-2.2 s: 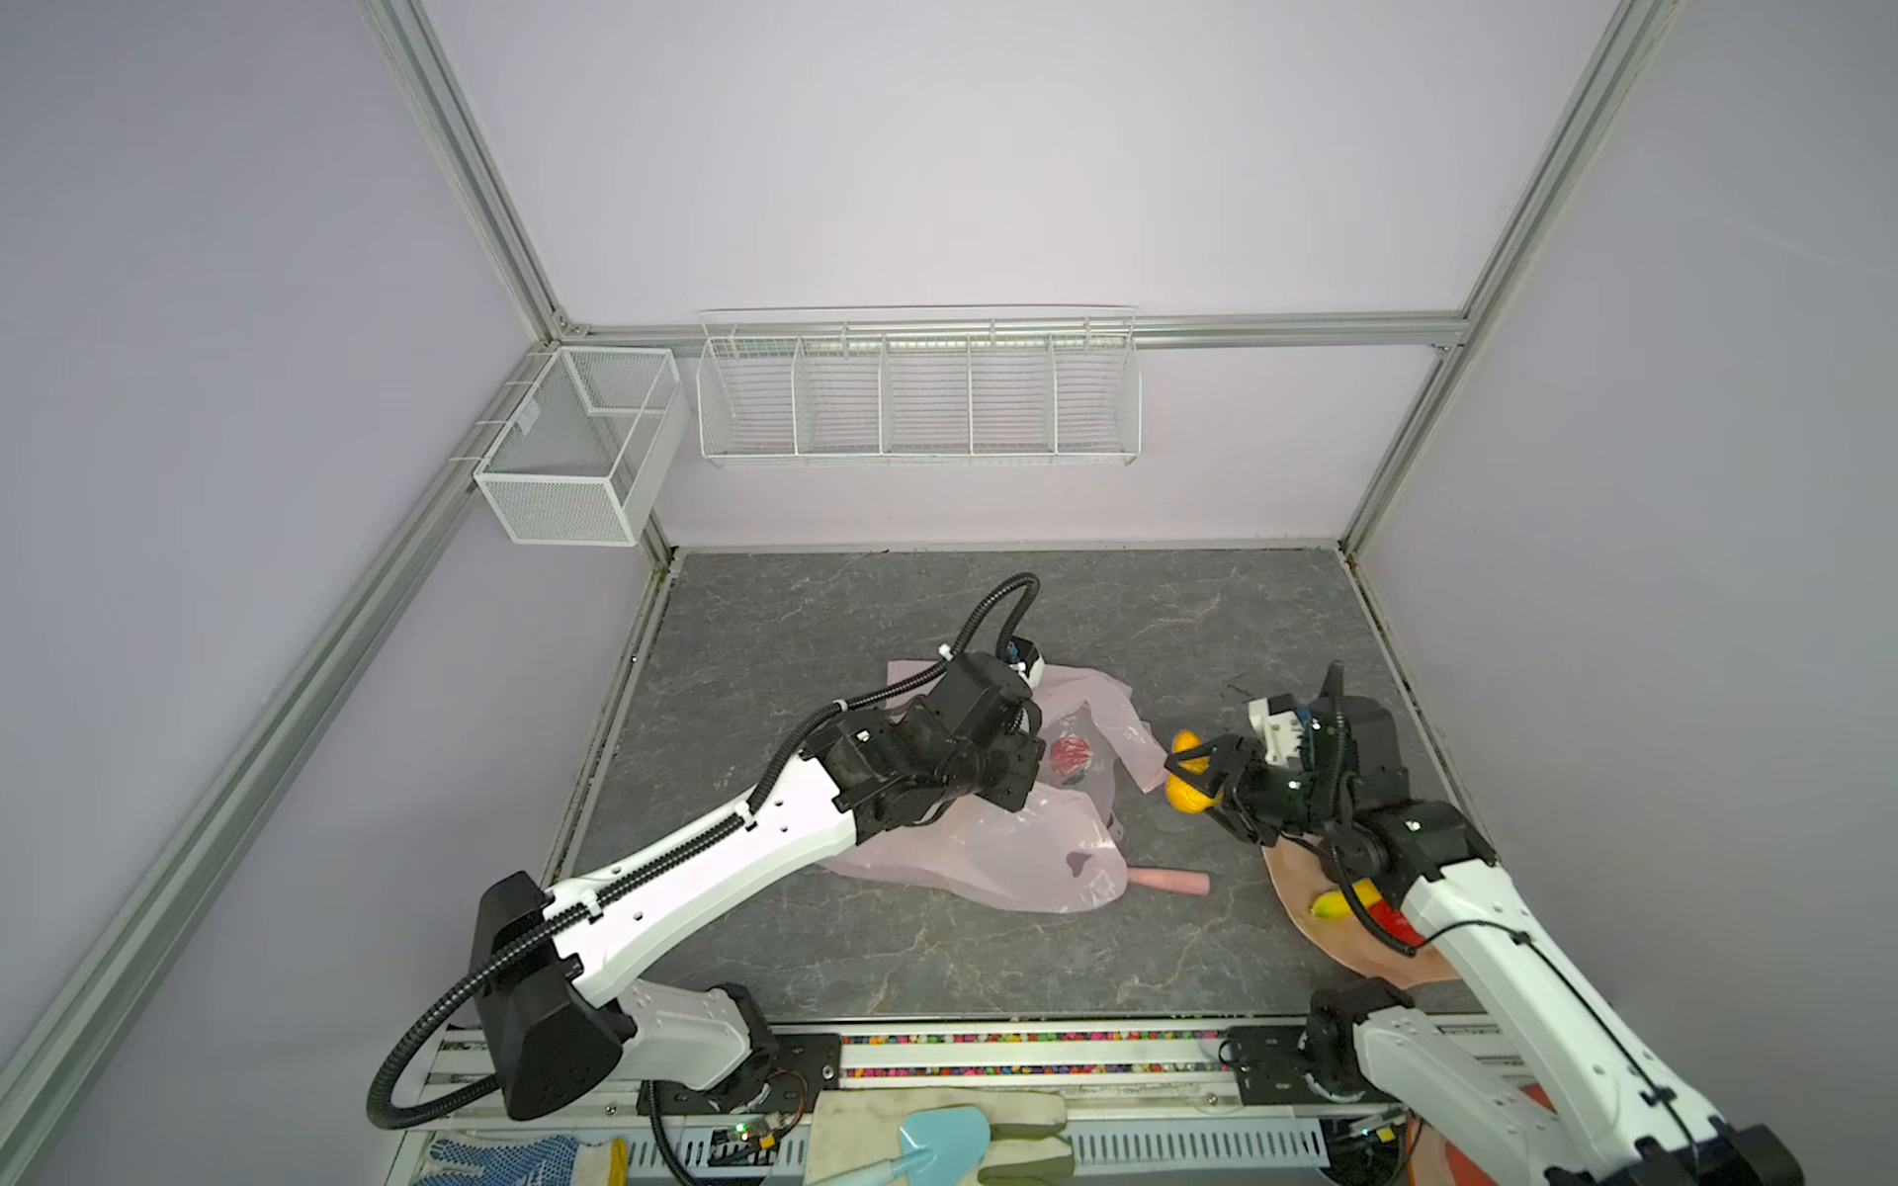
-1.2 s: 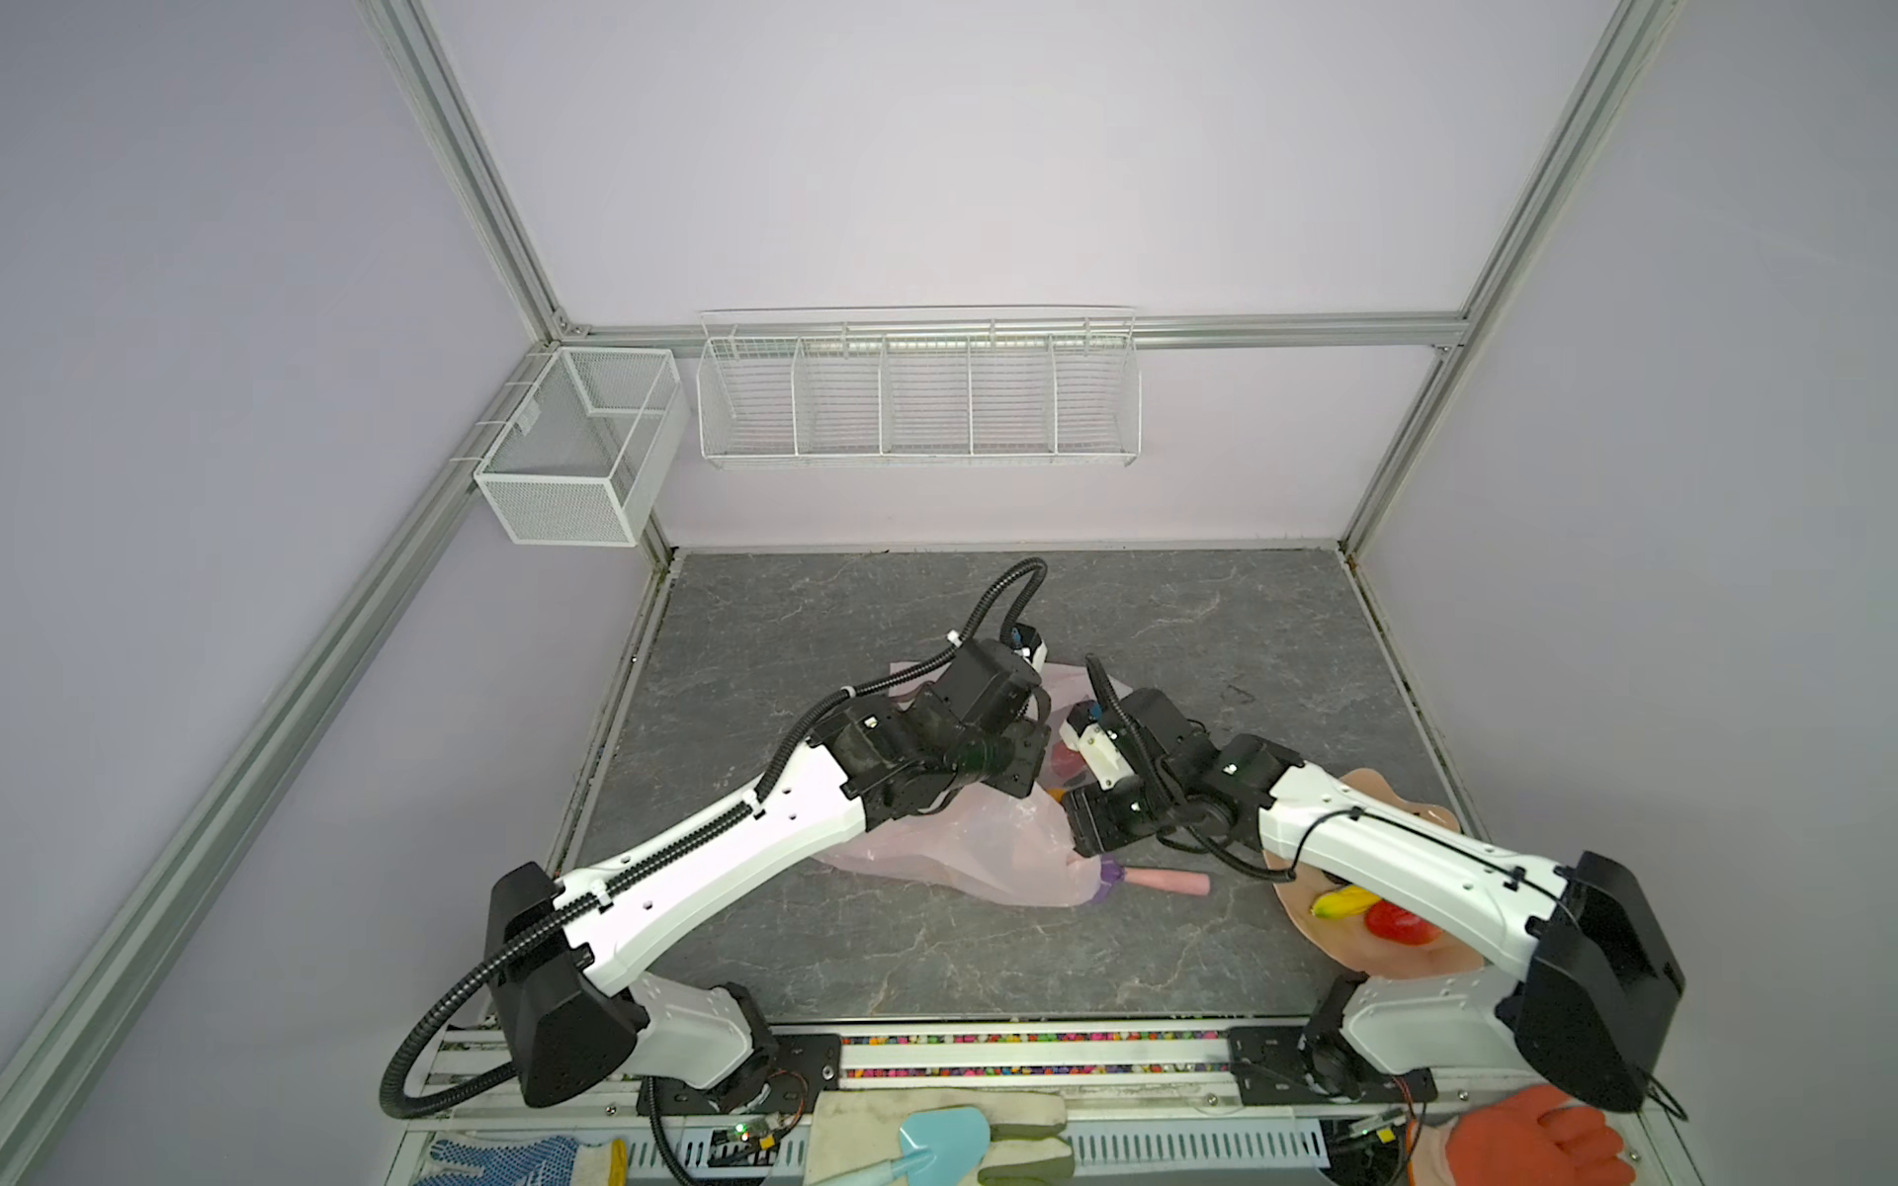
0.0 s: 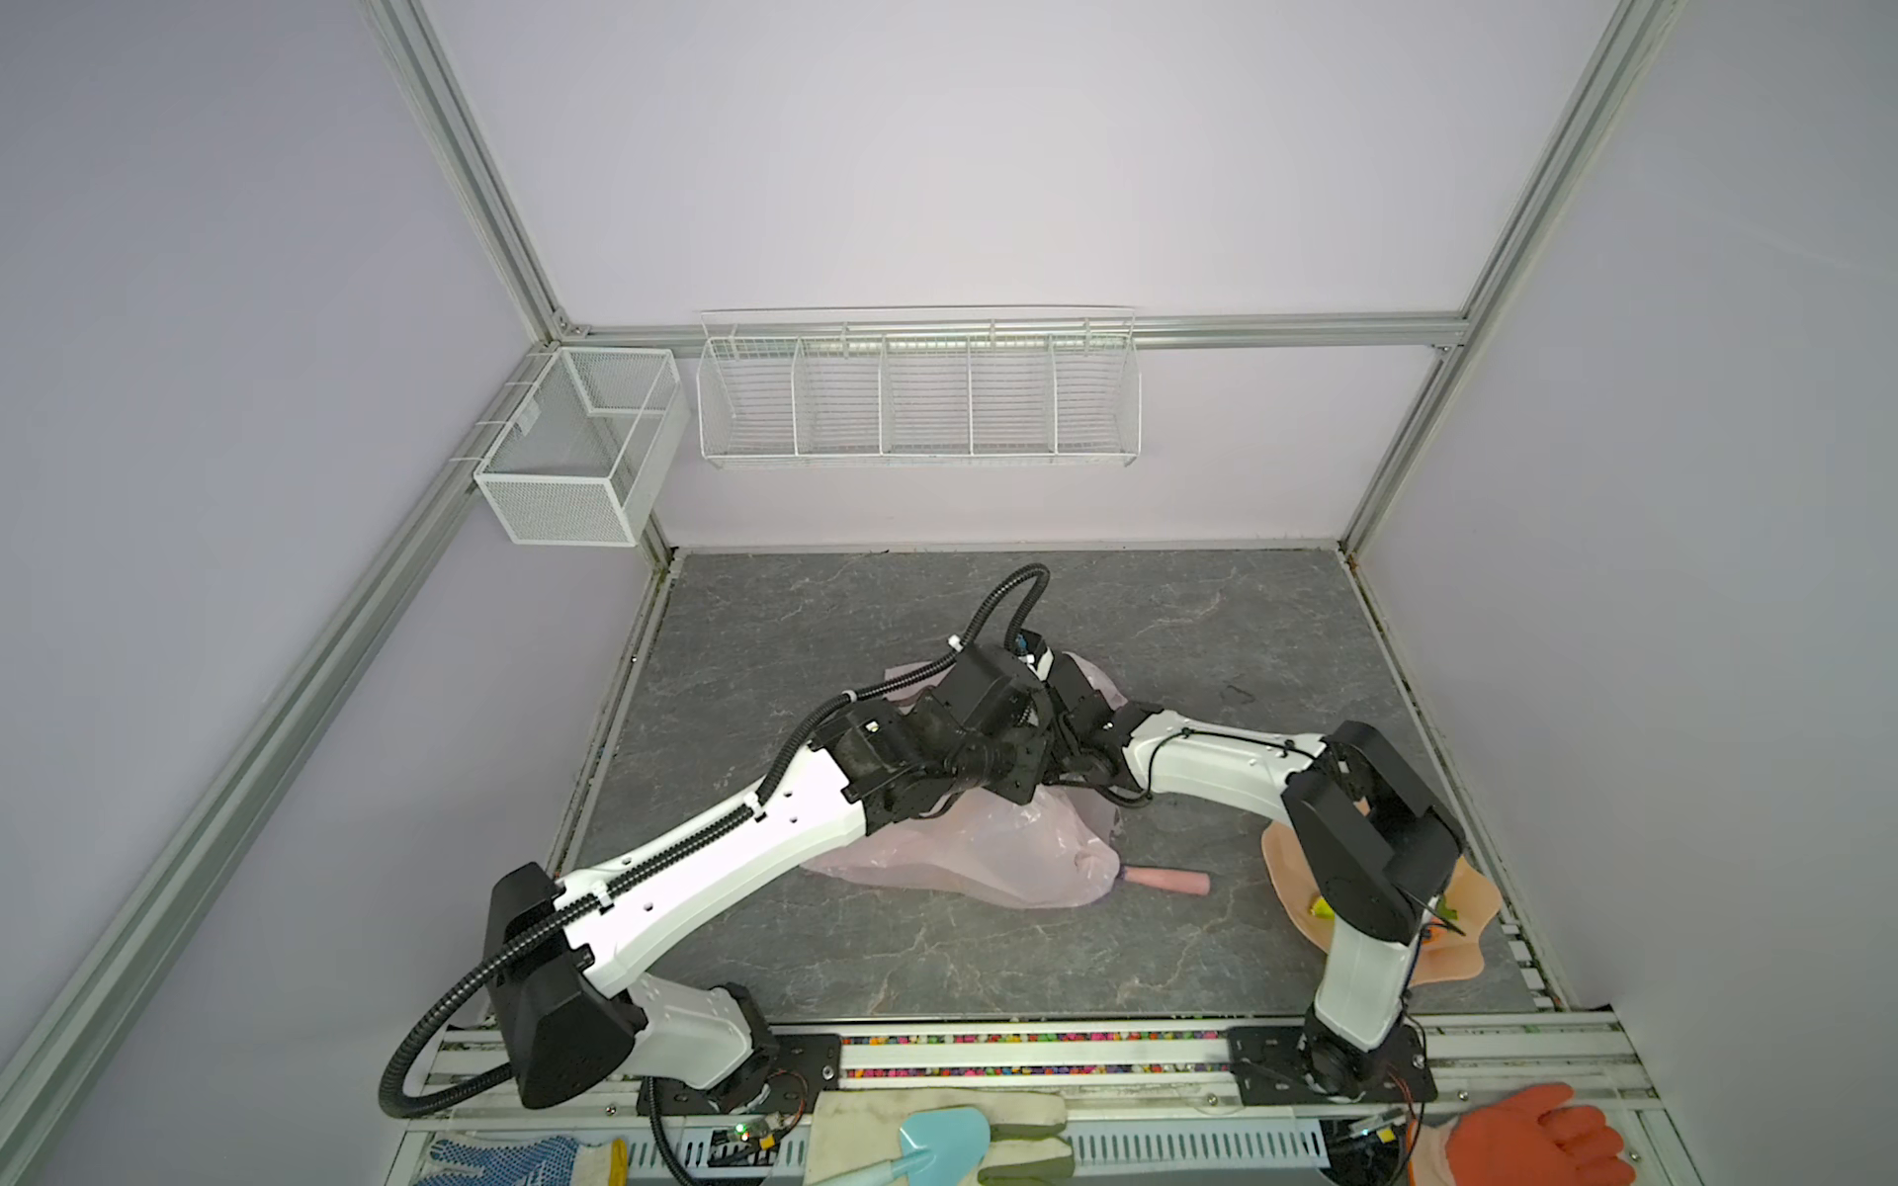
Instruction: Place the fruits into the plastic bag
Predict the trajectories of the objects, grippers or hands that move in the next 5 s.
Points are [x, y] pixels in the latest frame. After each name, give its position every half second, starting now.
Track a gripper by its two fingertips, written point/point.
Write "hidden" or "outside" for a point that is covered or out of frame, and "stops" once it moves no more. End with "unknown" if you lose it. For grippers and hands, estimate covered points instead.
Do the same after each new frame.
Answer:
robot's right gripper: [932, 769]/[978, 795] [997, 789]/[1050, 812] [1100, 787]/[1165, 803] [1218, 797]/[1295, 822] [1326, 851]/[1402, 897] [1314, 828]/[1382, 878] [1308, 827]/[1369, 880] [1304, 825]/[1362, 878] [1320, 826]/[1354, 857] [1317, 823]/[1354, 855] [1302, 820]/[1356, 866]

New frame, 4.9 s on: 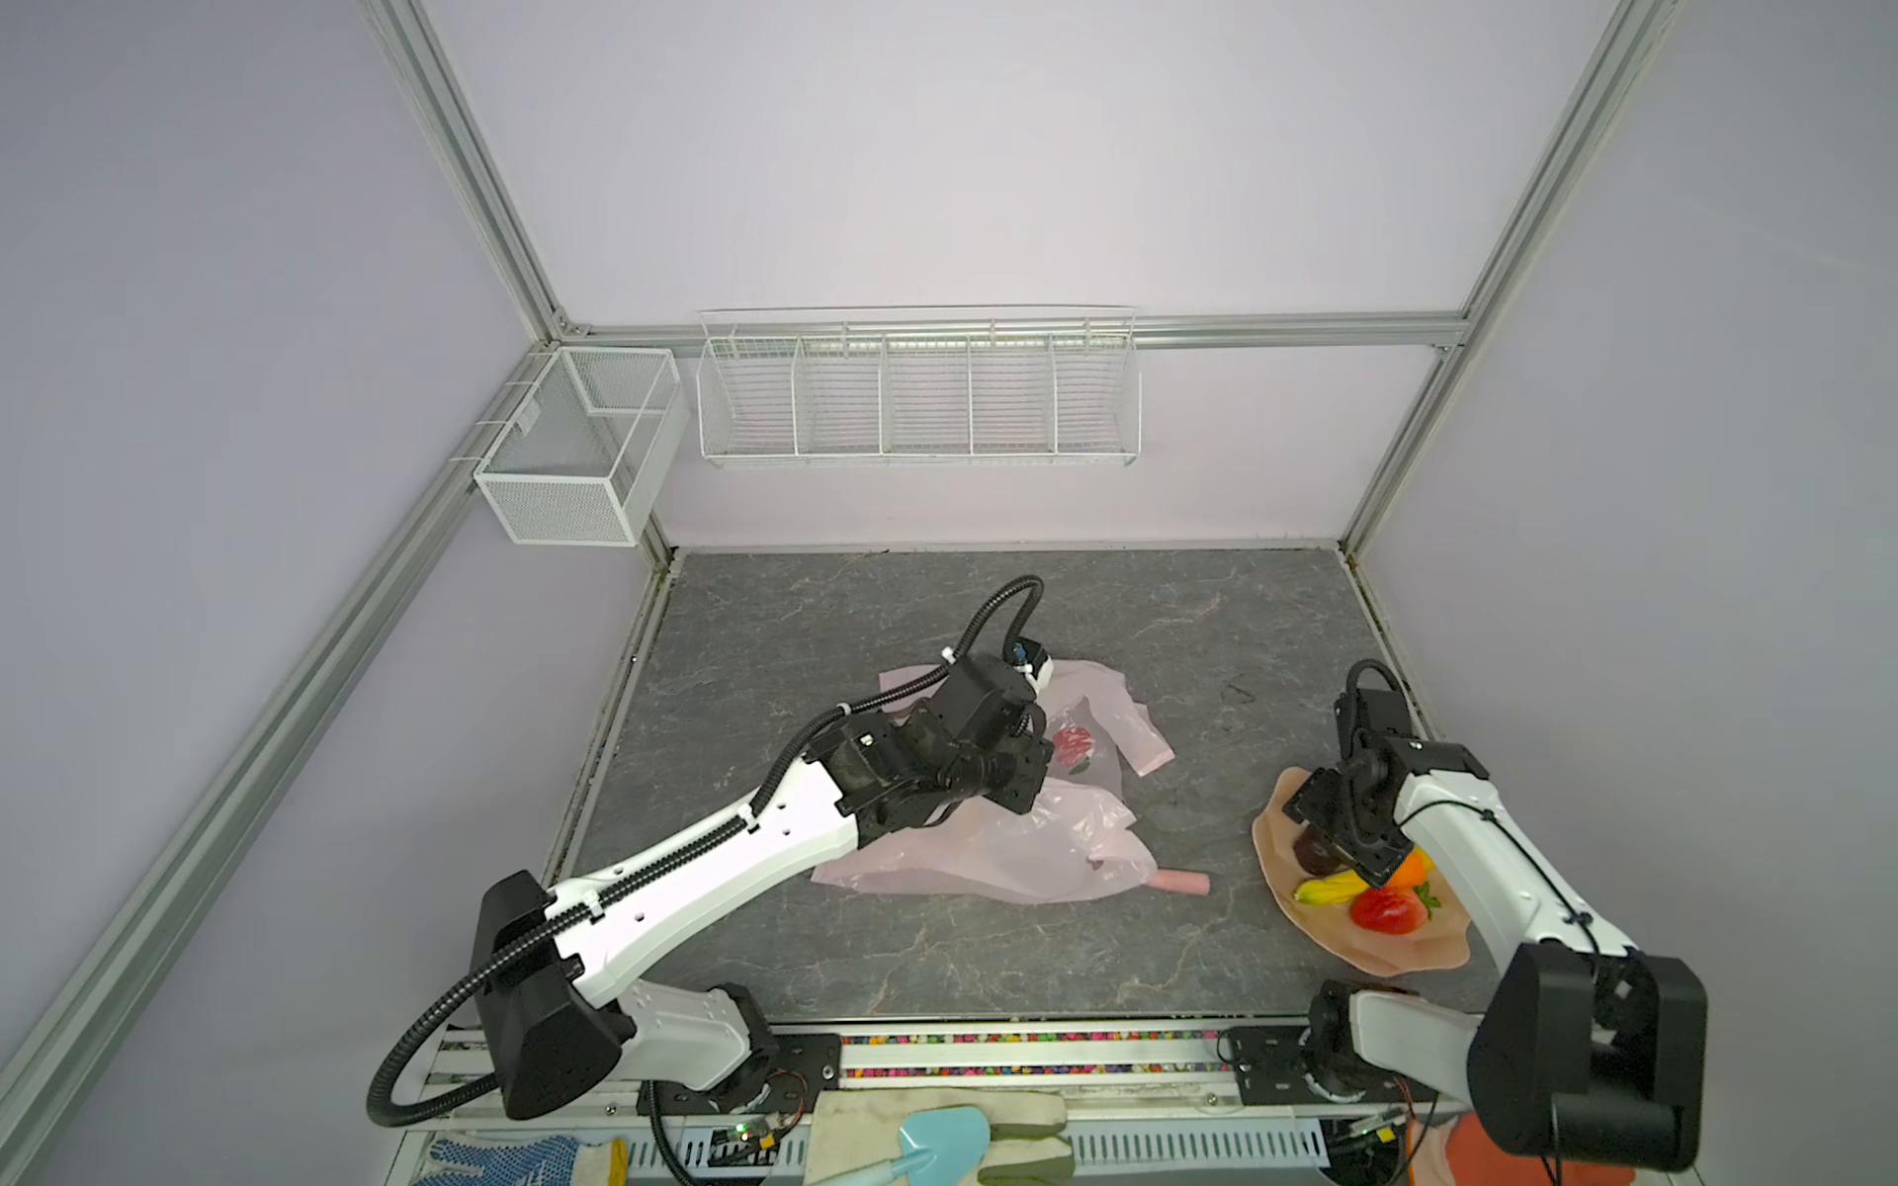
dark brown fruit: [1320, 851] [1317, 851] [1313, 836] [1299, 805] [1240, 778] [1168, 783] [1106, 827] [1082, 830] hidden hidden hidden
robot's right gripper: [1303, 821]/[1356, 866] [1293, 827]/[1343, 869] [1302, 826]/[1335, 854] [1292, 786]/[1323, 815] [1220, 762]/[1249, 776] [1150, 780]/[1178, 780] [1075, 834]/[1100, 822] [1046, 842]/[1072, 832] [979, 794]/[1003, 797] [926, 795]/[967, 819] [941, 804]/[992, 832]

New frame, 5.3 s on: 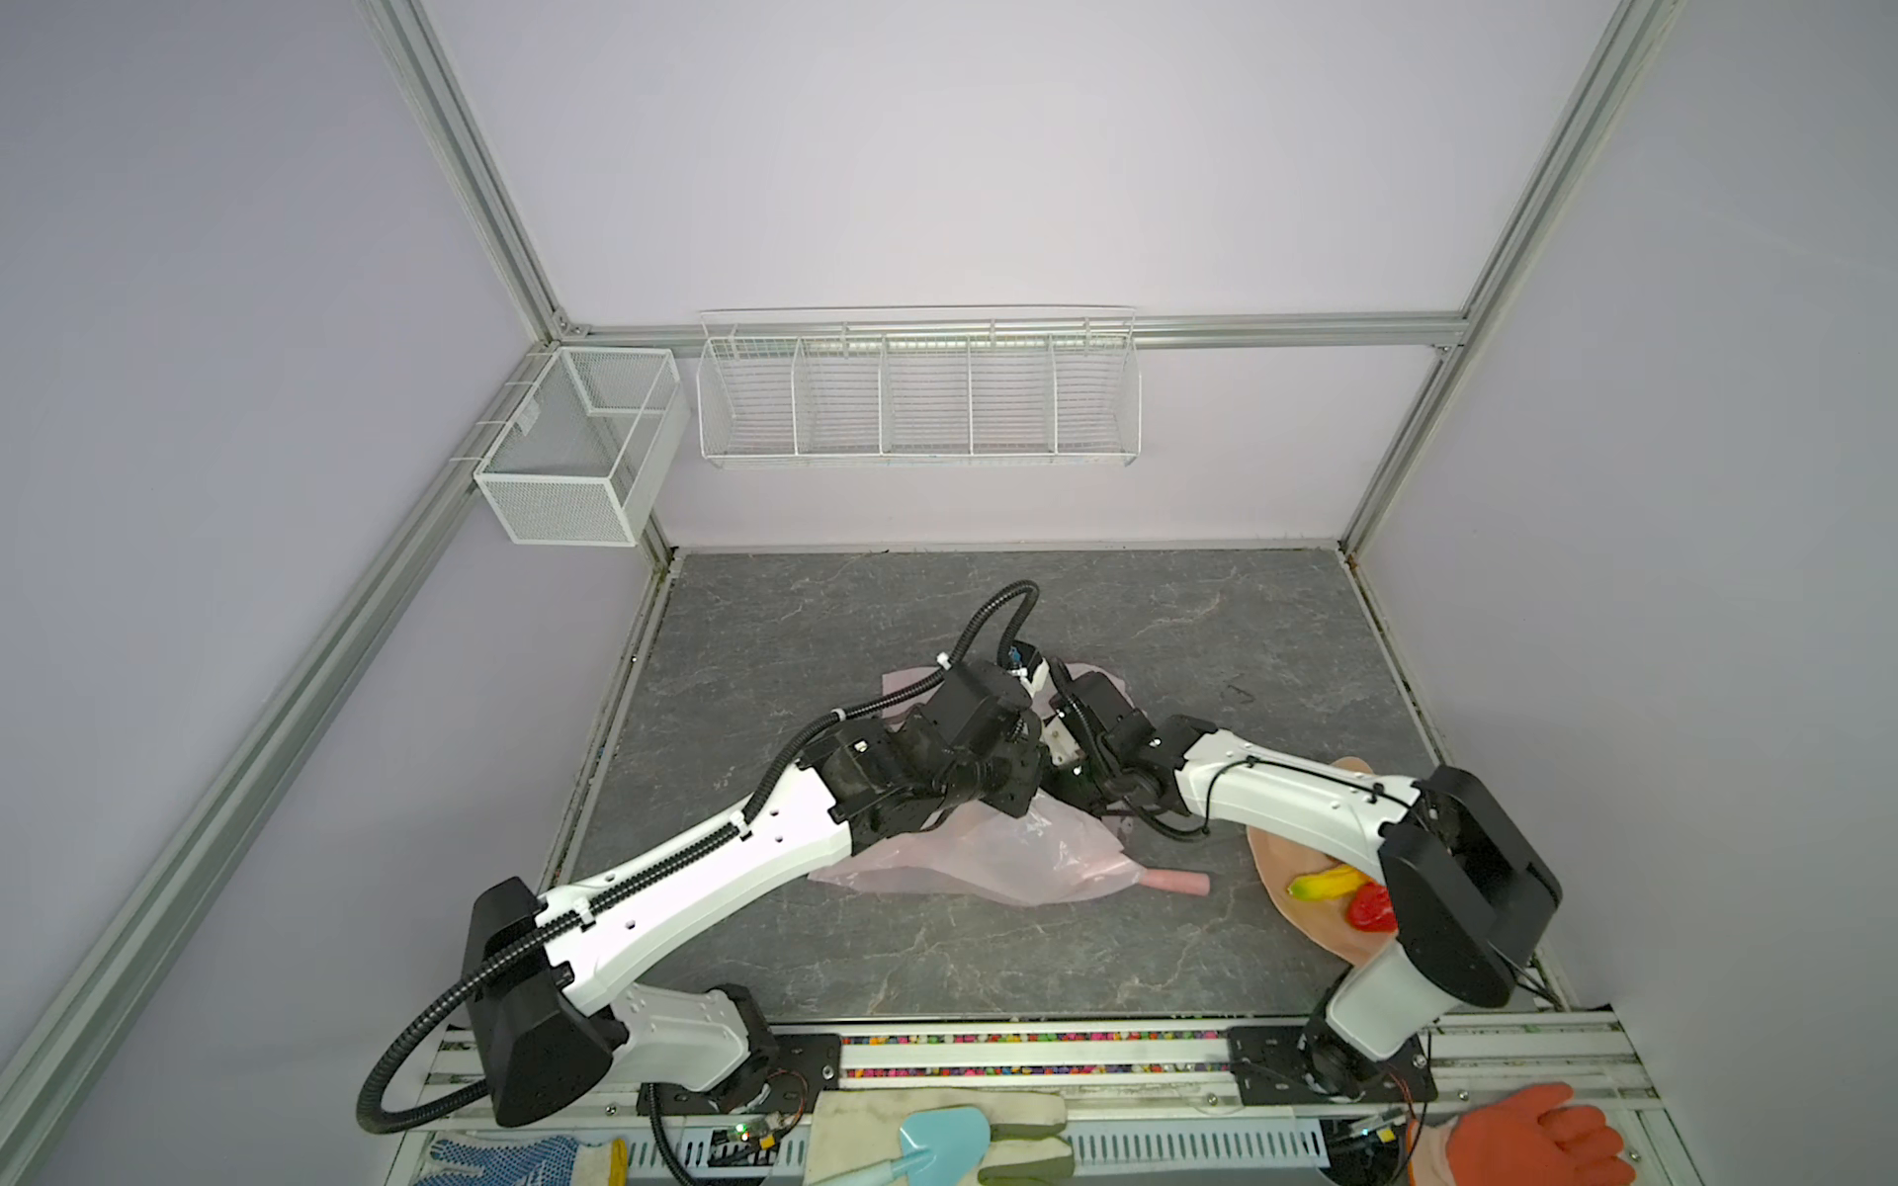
orange: hidden [1385, 866] [1385, 866] [1385, 866] hidden [1385, 866] [1377, 860] [1367, 858] [1355, 847] [1340, 820] [1275, 773]
robot's right gripper: [977, 808]/[1033, 833] [1049, 785]/[1107, 806] [1135, 787]/[1203, 805] [1255, 803]/[1333, 832] [1354, 865]/[1427, 918] [1356, 853]/[1421, 911] [1340, 830]/[1408, 887] [1349, 838]/[1391, 873] [1347, 833]/[1384, 866] [1330, 790]/[1361, 825] [1272, 743]/[1298, 772]

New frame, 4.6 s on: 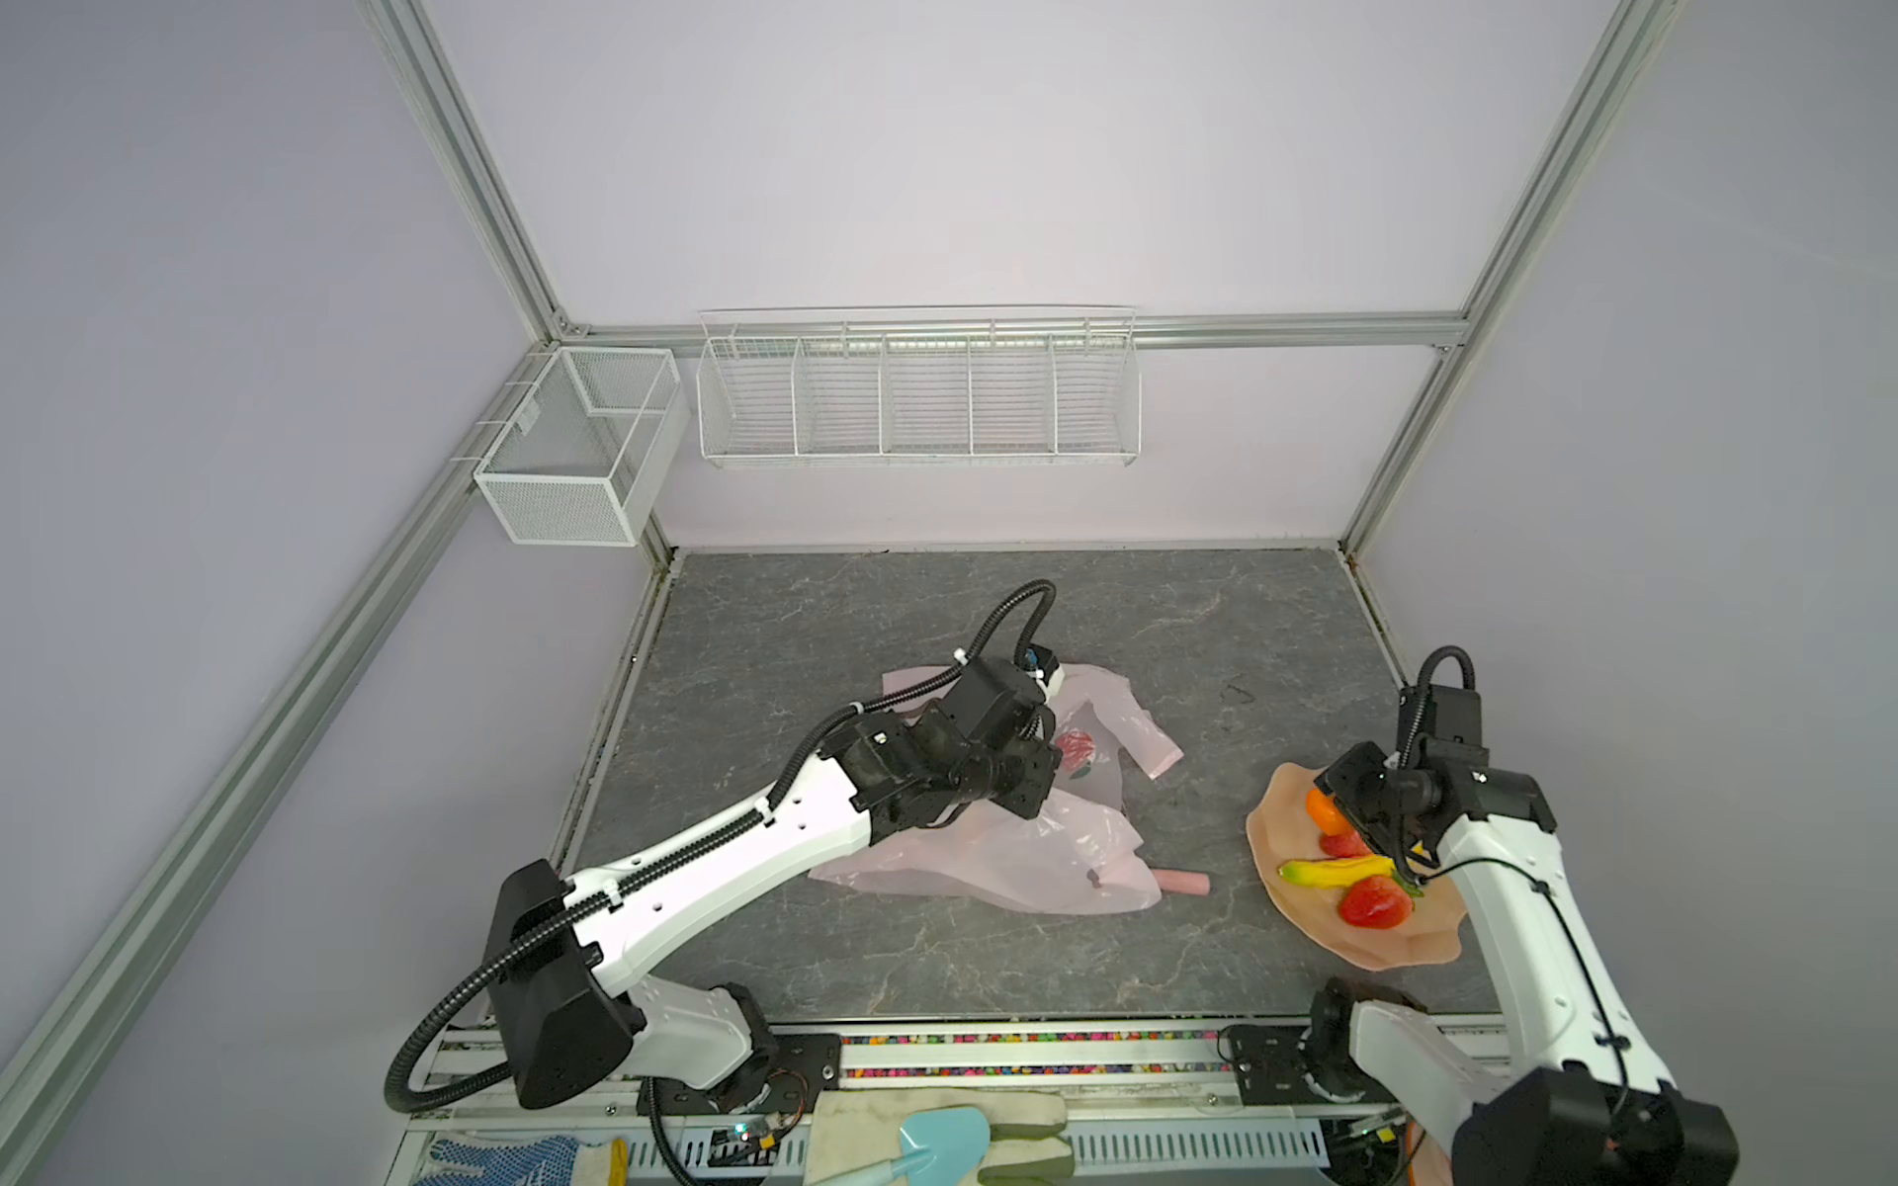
orange: [1332, 806] [1266, 768] [1168, 786] [1100, 804] hidden hidden hidden hidden hidden hidden hidden
robot's right gripper: [1324, 780]/[1354, 815] [1256, 742]/[1283, 768] [1144, 769]/[1177, 772] [1081, 801]/[1113, 792] [1034, 796]/[1064, 794] [964, 798]/[994, 806] [947, 794]/[999, 816] [986, 800]/[1040, 819] [1067, 807]/[1128, 818] [1174, 807]/[1247, 823] [1237, 811]/[1316, 839]

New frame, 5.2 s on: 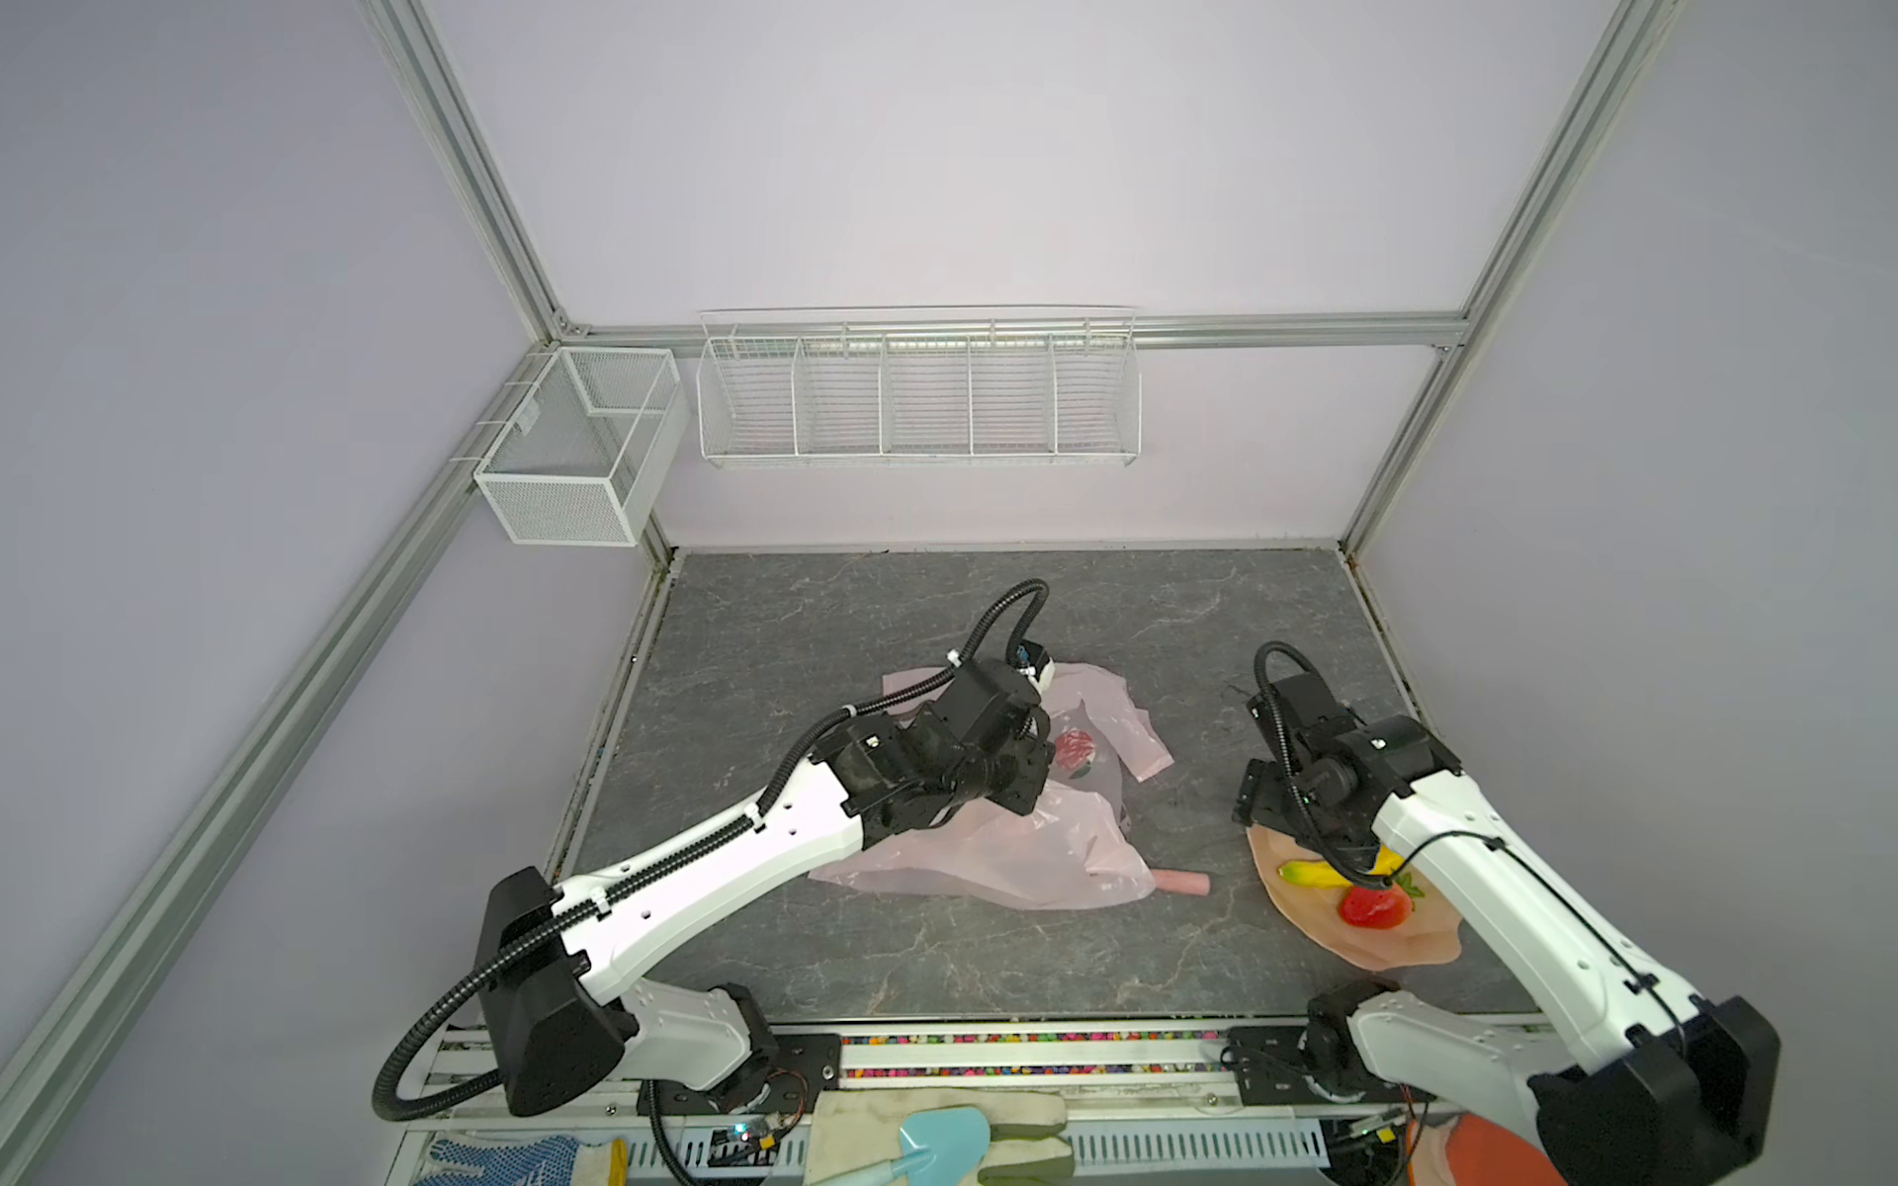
small red fruit: hidden hidden [1341, 842] [1341, 842] [1341, 842] [1340, 842] [1337, 836] [1322, 809] [1285, 791] [1248, 780] [1211, 793]
robot's right gripper: [1255, 810]/[1334, 841] [1292, 821]/[1371, 857] [1319, 834]/[1397, 876] [1324, 825]/[1401, 869] [1316, 823]/[1385, 861] [1325, 826]/[1371, 851] [1329, 823]/[1366, 843] [1332, 797]/[1365, 820] [1278, 773]/[1305, 796] [1244, 765]/[1266, 786] [1206, 780]/[1226, 799]

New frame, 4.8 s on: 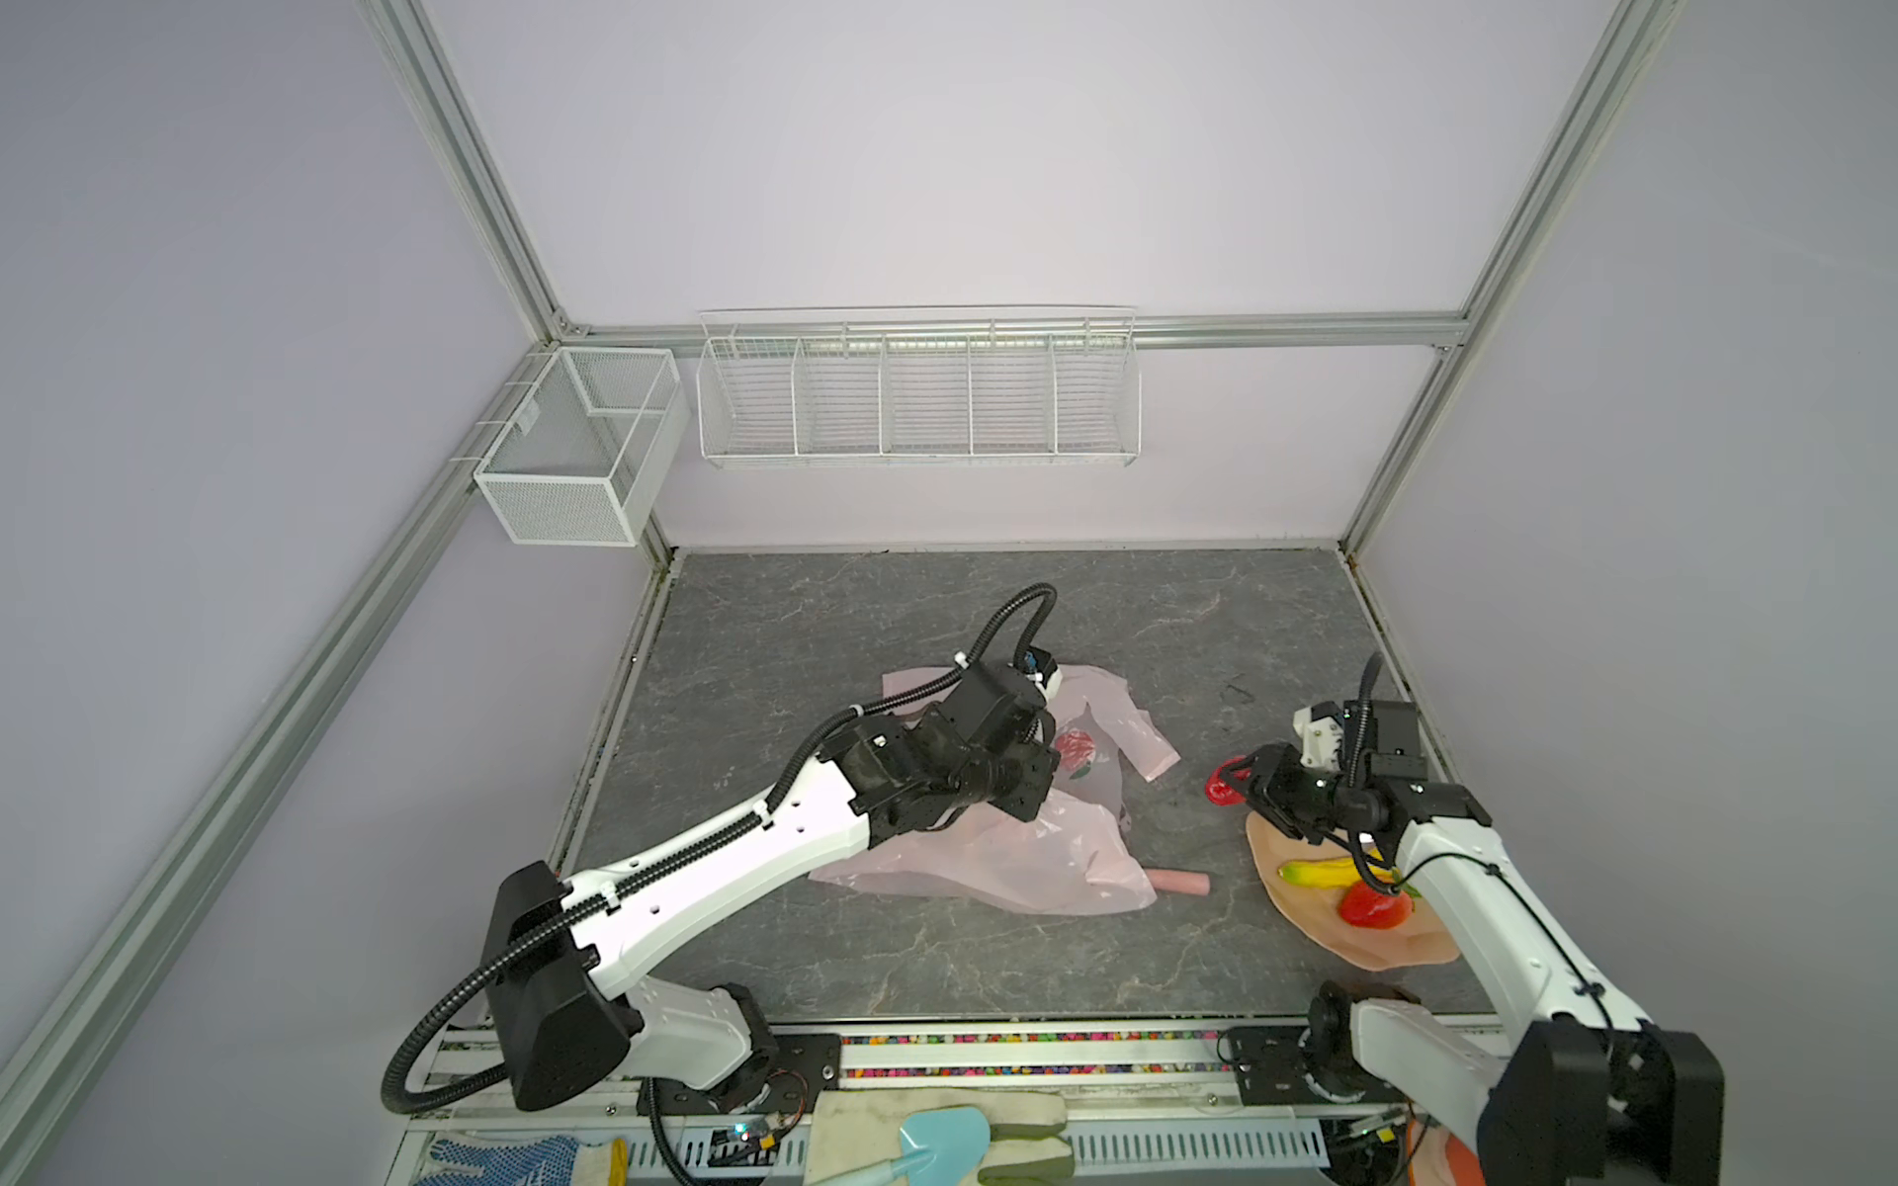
small red fruit: [1228, 786] [1174, 805] [1127, 812] hidden hidden hidden hidden hidden hidden hidden hidden
robot's right gripper: [1221, 775]/[1241, 795] [1169, 796]/[1188, 812] [1090, 823]/[1111, 832] [997, 814]/[1020, 820] [951, 792]/[988, 807] [966, 796]/[1018, 811] [1027, 794]/[1077, 808] [1091, 799]/[1149, 817] [1149, 793]/[1217, 814] [1266, 803]/[1343, 841] [1338, 847]/[1417, 906]

